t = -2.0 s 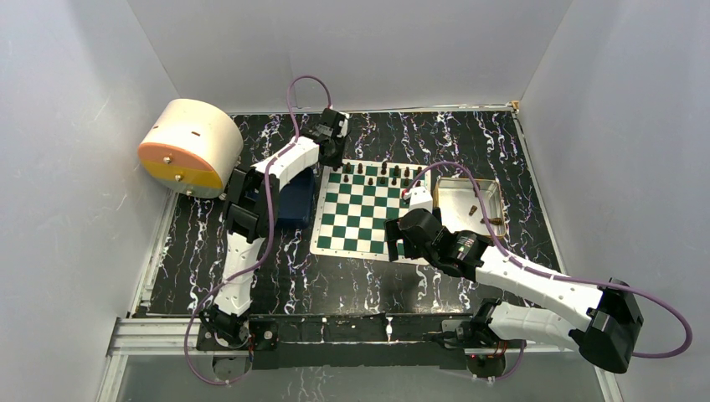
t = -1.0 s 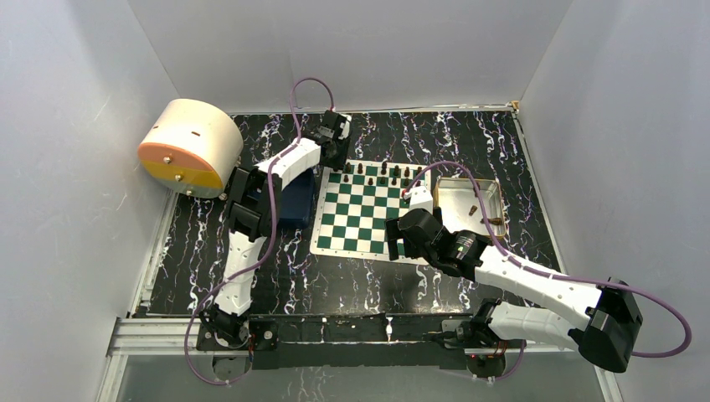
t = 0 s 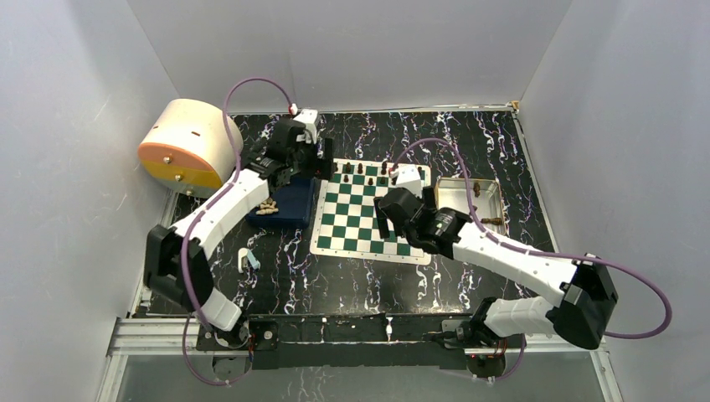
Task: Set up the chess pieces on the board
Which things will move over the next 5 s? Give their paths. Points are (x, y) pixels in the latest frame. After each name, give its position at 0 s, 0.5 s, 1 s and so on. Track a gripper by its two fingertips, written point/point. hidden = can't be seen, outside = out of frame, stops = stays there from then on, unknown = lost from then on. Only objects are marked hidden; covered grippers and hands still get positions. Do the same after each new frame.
dark brown chess pawn: (473, 210) hidden hidden (473, 210) (473, 210) (467, 206) (457, 199) (447, 192) (407, 186) (380, 182) (379, 183)
robot's left gripper: (304, 164)/(334, 168) (288, 202)/(319, 208) (293, 214)/(321, 221) (294, 212)/(320, 220) (293, 212)/(320, 220) (294, 212)/(319, 219) (295, 212)/(318, 219) (310, 205)/(328, 207) (334, 195)/(347, 195) (363, 181)/(377, 185) (372, 182)/(384, 187)
robot's right gripper: (387, 221)/(420, 214) (436, 191)/(455, 193) (474, 198)/(481, 202) (476, 201)/(482, 205) (476, 205)/(481, 208) (475, 207)/(479, 209) (475, 201)/(479, 203) (452, 187)/(455, 189) (406, 185)/(409, 188) (385, 178)/(386, 182) (380, 179)/(381, 183)

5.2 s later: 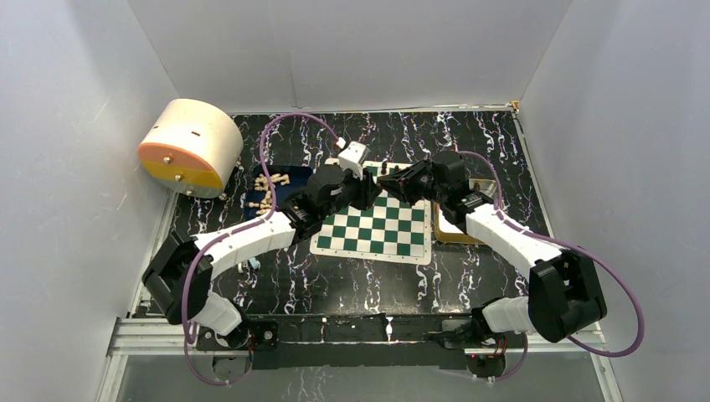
dark brown chess pawn: (378, 183) (377, 184) hidden hidden hidden hidden hidden hidden hidden hidden (314, 215)
robot's left gripper: (374, 184)/(381, 188) (374, 184)/(379, 187) (370, 193)/(373, 194) (352, 198)/(355, 200) (338, 208)/(341, 210) (337, 222)/(340, 224) (334, 222)/(341, 225) (335, 222)/(340, 225) (336, 221)/(339, 222) (336, 198)/(339, 199) (333, 179)/(338, 180)
robot's right gripper: (380, 179)/(381, 183) (378, 183)/(379, 187) (378, 189)/(382, 199) (389, 194)/(406, 212) (401, 203)/(423, 218) stops

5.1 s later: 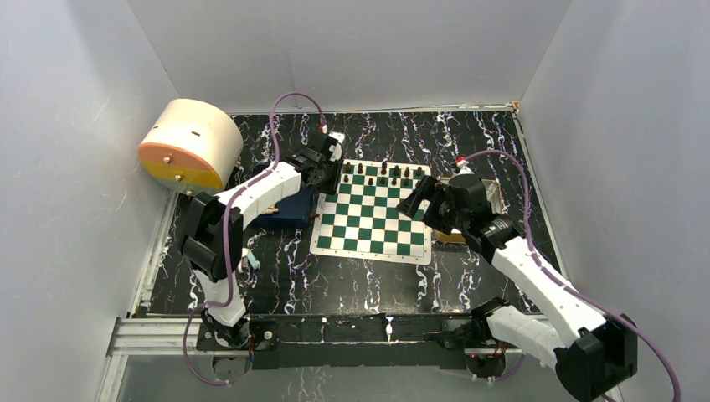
robot's left gripper: (326, 188)/(334, 190) (317, 198)/(324, 203) (317, 203)/(320, 209) (315, 212)/(316, 216) (315, 215)/(317, 220) (315, 217)/(316, 221) (316, 217)/(316, 220) (326, 210)/(327, 212) (337, 179)/(339, 182) (319, 189)/(323, 190) (314, 200)/(318, 201)
robot's right gripper: (398, 207)/(422, 218) (388, 208)/(412, 216) (397, 200)/(421, 207) (403, 198)/(428, 205) (404, 198)/(429, 204) (404, 198)/(430, 204) (405, 197)/(431, 204) (404, 198)/(430, 204) (397, 202)/(421, 206) stops

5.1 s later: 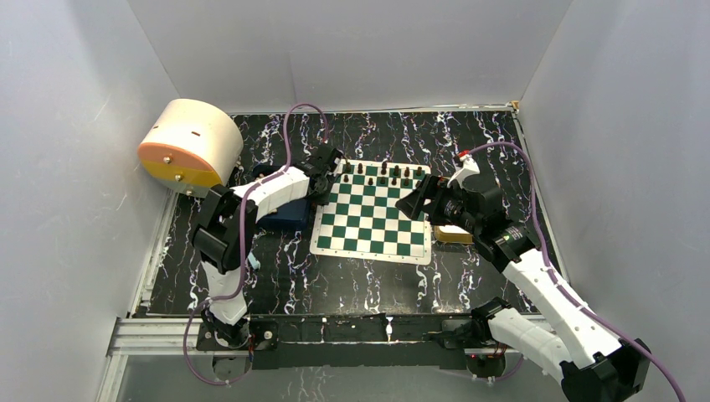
robot's left gripper: (313, 200)/(317, 201) (309, 203)/(315, 205) (309, 204)/(314, 206) (309, 206)/(314, 208) (311, 208)/(315, 209) (317, 202)/(320, 203) (334, 196)/(337, 197) (364, 190)/(367, 190) (378, 181)/(379, 179) (382, 174)/(383, 172) (384, 175)/(385, 173)
robot's right gripper: (398, 202)/(422, 206) (398, 202)/(423, 207) (399, 202)/(423, 207) (399, 202)/(423, 207) (400, 203)/(424, 208) (401, 204)/(426, 209) (400, 205)/(423, 209) (383, 202)/(400, 199) (377, 193)/(390, 183) (377, 187)/(385, 182) (377, 182)/(383, 179)

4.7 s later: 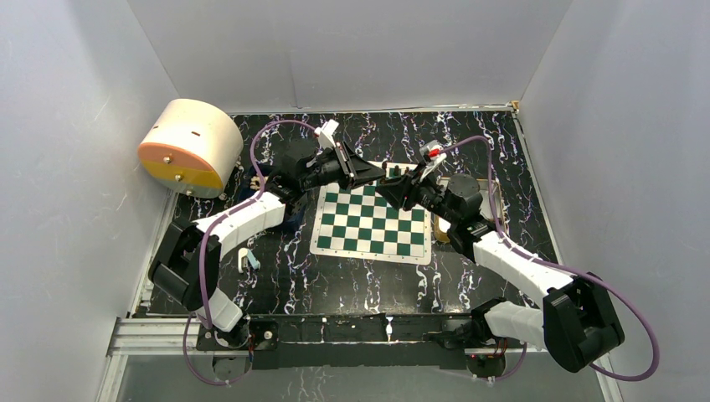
dark brown chess pawn: (382, 181) (380, 181) (381, 185) (383, 192) (380, 196) (379, 197) (375, 194) hidden hidden hidden hidden
robot's left gripper: (383, 174)/(385, 172) (384, 175)/(385, 173) (377, 176)/(383, 173) (374, 186)/(381, 185) (382, 194)/(388, 194) (381, 196)/(383, 195) (360, 181)/(362, 181) (336, 172)/(338, 173) (333, 169)/(335, 169) (333, 175)/(335, 175) (332, 176)/(334, 176)
robot's right gripper: (376, 186)/(384, 180) (378, 181)/(380, 180) (381, 192)/(384, 189) (380, 197)/(382, 195) (379, 200)/(381, 197) (379, 201)/(381, 198) (382, 209)/(403, 194) (396, 210)/(420, 197) stops

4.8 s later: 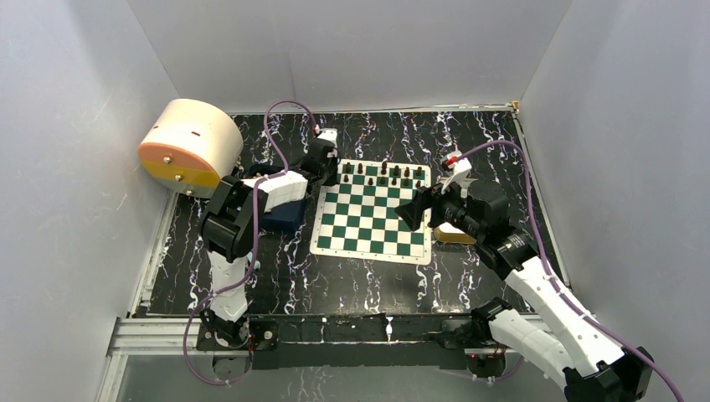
robot's left gripper: (332, 175)/(334, 175) (332, 175)/(334, 176) (332, 176)/(335, 176) (334, 176)/(336, 176) (333, 177)/(337, 177) (333, 175)/(337, 176) (328, 178)/(338, 178) (317, 152)/(343, 156) (301, 197)/(329, 204) (291, 203)/(321, 211) (291, 203)/(320, 211)
robot's right gripper: (396, 207)/(421, 196) (397, 206)/(422, 195) (397, 206)/(422, 195) (397, 206)/(422, 195) (397, 206)/(422, 195) (397, 206)/(422, 195) (398, 204)/(425, 194) (412, 193)/(443, 192) (463, 190)/(482, 194) (476, 191)/(482, 192) (475, 199)/(481, 200)

